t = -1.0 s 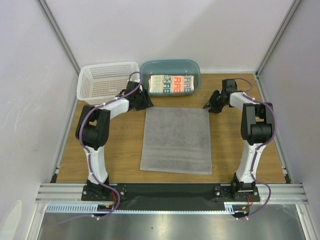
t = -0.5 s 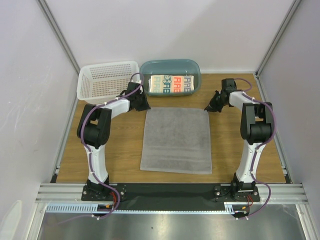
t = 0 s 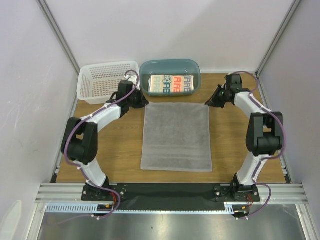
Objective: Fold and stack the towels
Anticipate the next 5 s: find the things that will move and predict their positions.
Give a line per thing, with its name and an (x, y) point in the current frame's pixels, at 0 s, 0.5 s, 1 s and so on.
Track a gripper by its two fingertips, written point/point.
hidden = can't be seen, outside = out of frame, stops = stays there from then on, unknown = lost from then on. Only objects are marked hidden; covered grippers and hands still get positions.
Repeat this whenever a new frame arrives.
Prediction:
grey towel: (177, 137) (176, 144) (176, 150) (177, 153) (177, 154) (177, 155) stops
robot's left gripper: (148, 103)/(148, 103) (141, 121)/(141, 121) (141, 142)/(141, 142) (141, 152)/(141, 152) (142, 159)/(142, 159) (134, 160)/(142, 162) (145, 138)/(153, 140) (146, 161)/(150, 162) (141, 155)/(156, 157) (133, 145)/(148, 144) (140, 152)/(153, 151)
robot's right gripper: (207, 104)/(207, 104) (210, 121)/(210, 121) (211, 146)/(211, 146) (213, 155)/(213, 155) (213, 164)/(213, 164) (211, 167)/(216, 171) (204, 145)/(210, 148) (201, 151)/(205, 154) (198, 146)/(207, 150) (200, 144)/(215, 150) (199, 151)/(213, 158)

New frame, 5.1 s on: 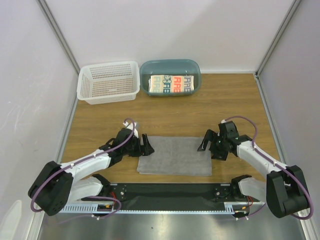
grey towel: (175, 156) (174, 148) (171, 122) (170, 87) (170, 79) (170, 77) (170, 80) stops
robot's left gripper: (141, 152)/(153, 151) (148, 151)/(148, 151) (143, 116)/(143, 116) (144, 80)/(144, 80) (147, 71)/(147, 71) (146, 75)/(146, 75) (139, 68)/(150, 66) (126, 50)/(142, 49) (105, 82)/(122, 81) (101, 122)/(118, 118) (103, 132)/(119, 128)
robot's right gripper: (198, 150)/(212, 157) (202, 156)/(202, 156) (198, 115)/(198, 115) (197, 79)/(197, 79) (197, 75)/(197, 75) (195, 74)/(195, 74) (190, 66)/(201, 70) (198, 44)/(211, 48) (210, 78)/(225, 81) (214, 117)/(228, 120) (216, 130)/(229, 134)

